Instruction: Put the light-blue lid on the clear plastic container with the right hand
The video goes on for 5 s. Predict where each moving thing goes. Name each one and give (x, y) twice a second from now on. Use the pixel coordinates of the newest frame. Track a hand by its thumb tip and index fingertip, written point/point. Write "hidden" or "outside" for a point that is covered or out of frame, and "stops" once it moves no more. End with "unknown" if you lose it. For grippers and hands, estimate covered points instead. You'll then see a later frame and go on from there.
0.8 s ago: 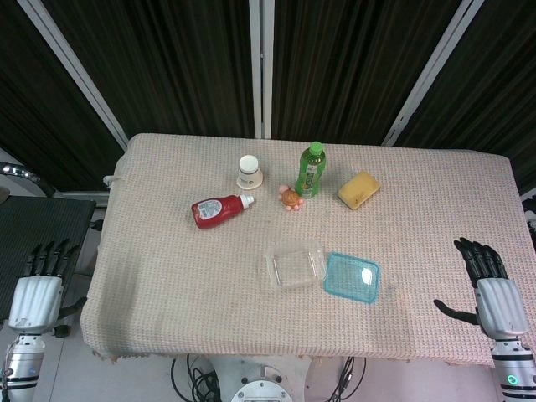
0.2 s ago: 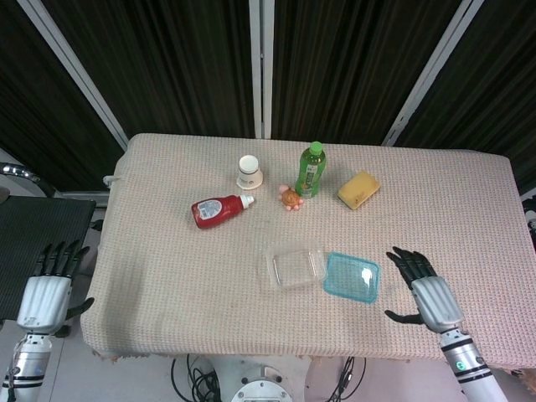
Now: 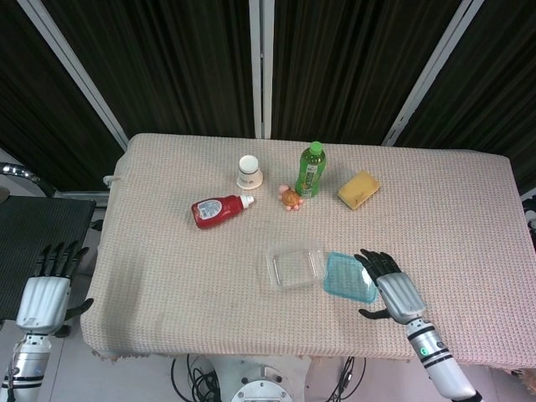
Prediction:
light-blue lid: (352, 277) (353, 269) (353, 265) (353, 265) (353, 264) (358, 261) (365, 253) (312, 262) (288, 266) (289, 266) (293, 265)
right robot hand: (358, 311)/(354, 255) (358, 291)/(353, 238) (354, 283)/(348, 232) (348, 289)/(340, 238) (347, 288)/(341, 237) (350, 284)/(346, 233) (358, 278)/(350, 224) (314, 287)/(293, 236) (292, 291)/(268, 241) (291, 290)/(269, 240) (295, 289)/(274, 238)

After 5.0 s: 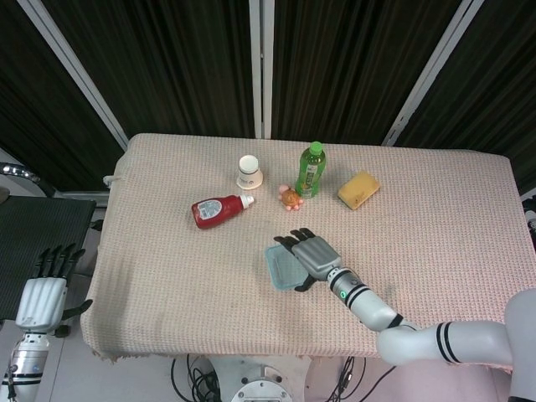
right robot hand: (295, 289)/(274, 238) (295, 288)/(275, 238) (296, 288)/(276, 238) (297, 288)/(277, 238) (306, 284)/(285, 234) (316, 279)/(295, 227) (318, 281)/(297, 230) (319, 284)/(298, 233) (323, 299)/(300, 248) (327, 313)/(302, 262) (327, 312)/(302, 263)

